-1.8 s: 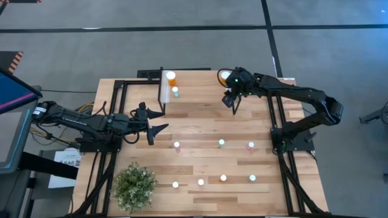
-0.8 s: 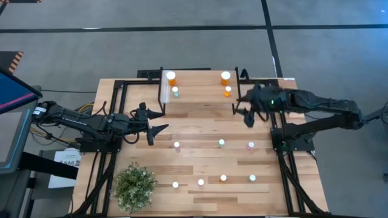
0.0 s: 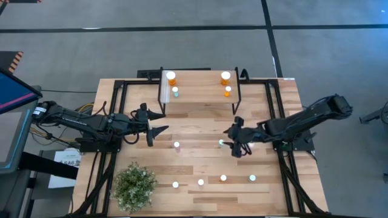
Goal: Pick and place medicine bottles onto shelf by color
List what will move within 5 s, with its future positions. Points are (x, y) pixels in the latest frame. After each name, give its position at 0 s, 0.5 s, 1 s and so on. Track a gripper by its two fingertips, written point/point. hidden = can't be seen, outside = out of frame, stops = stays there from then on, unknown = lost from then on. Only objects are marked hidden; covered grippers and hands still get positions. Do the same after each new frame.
small green medicine bottle: (221, 144) (221, 144) (221, 144) (218, 141) (215, 117) (213, 88) (211, 78) (211, 81) stops
robot's right gripper: (222, 142)/(223, 132) (219, 146)/(221, 136) (220, 146)/(221, 140) (217, 144)/(218, 139) (209, 121)/(210, 115) (212, 90)/(213, 85) (209, 80)/(212, 75) (208, 83)/(210, 79) (211, 82)/(213, 78) stops

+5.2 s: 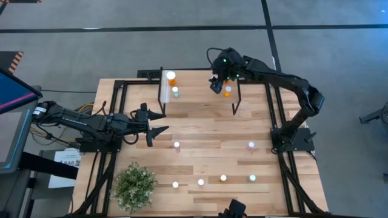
small pink medicine bottle: (177, 147) (177, 147) (177, 147) (177, 147) (177, 147) (177, 146) (177, 144) (182, 135) (184, 122) (178, 91) (181, 76)
robot's left gripper: (167, 116)/(169, 126) (168, 121)/(170, 131) (177, 136)/(177, 146) (176, 139)/(177, 149) (177, 138)/(179, 149) (177, 139)/(178, 148) (177, 140)/(178, 145) (181, 140)/(182, 144) (184, 120)/(185, 124) (177, 89)/(178, 93) (180, 73)/(182, 77)
robot's right gripper: (208, 81)/(212, 74) (210, 93)/(213, 84) (218, 127)/(218, 117) (217, 134)/(217, 123) stops

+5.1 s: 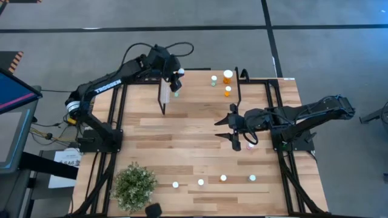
robot's left gripper: (180, 71)/(182, 75) (183, 71)/(185, 74) (181, 74)/(182, 78) (180, 75)/(182, 78) (180, 74)/(182, 79) (180, 74)/(182, 79) (179, 72)/(182, 78) (176, 65)/(180, 74) (176, 79)/(178, 88) (172, 105)/(172, 116) (177, 124)/(177, 135)
robot's right gripper: (215, 135)/(215, 125) (215, 135)/(215, 125) (215, 135)/(215, 125) (215, 135)/(215, 125) (215, 135)/(215, 125) (215, 135)/(215, 125) (215, 135)/(215, 125) (215, 135)/(215, 125) (216, 137)/(215, 126) (216, 138)/(216, 127) (219, 146)/(217, 135)

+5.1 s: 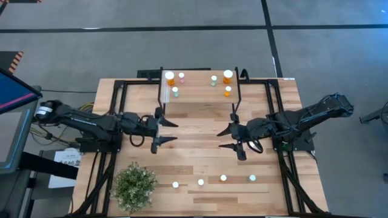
small pink medicine bottle: (250, 146) (250, 146) hidden hidden hidden hidden hidden hidden (227, 135) hidden hidden
robot's right gripper: (219, 146)/(217, 135) (219, 147)/(218, 136) (233, 154)/(232, 145) (248, 149)/(251, 141) (249, 144)/(253, 136) (249, 145)/(254, 138) (249, 147)/(254, 139) (247, 146)/(250, 142) (232, 141)/(234, 136) (207, 105)/(209, 99) (202, 83)/(203, 77)

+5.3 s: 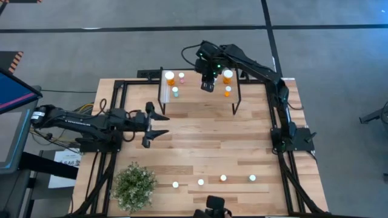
robot's right gripper: (203, 83)/(204, 77) (206, 81)/(207, 76) (205, 83)/(206, 78) (204, 86)/(206, 81) (204, 87)/(206, 79) (207, 82)/(210, 73) (207, 96)/(208, 86) (219, 137)/(218, 126) (227, 174)/(223, 163) (224, 182)/(221, 172) (223, 184)/(221, 174)

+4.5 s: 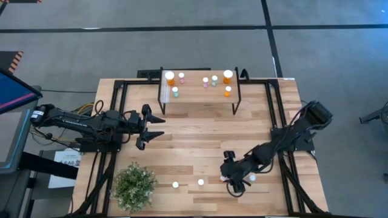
small orange medicine bottle: (222, 179) (222, 179) (222, 179) (214, 153) (207, 126) (200, 99) (195, 78) (195, 81) stops
robot's right gripper: (224, 182)/(221, 172) (223, 184)/(221, 174) (223, 181)/(221, 176) (216, 165)/(214, 159) (203, 123)/(202, 117) (194, 93)/(195, 86) (194, 80)/(195, 75) (194, 83)/(195, 78) stops

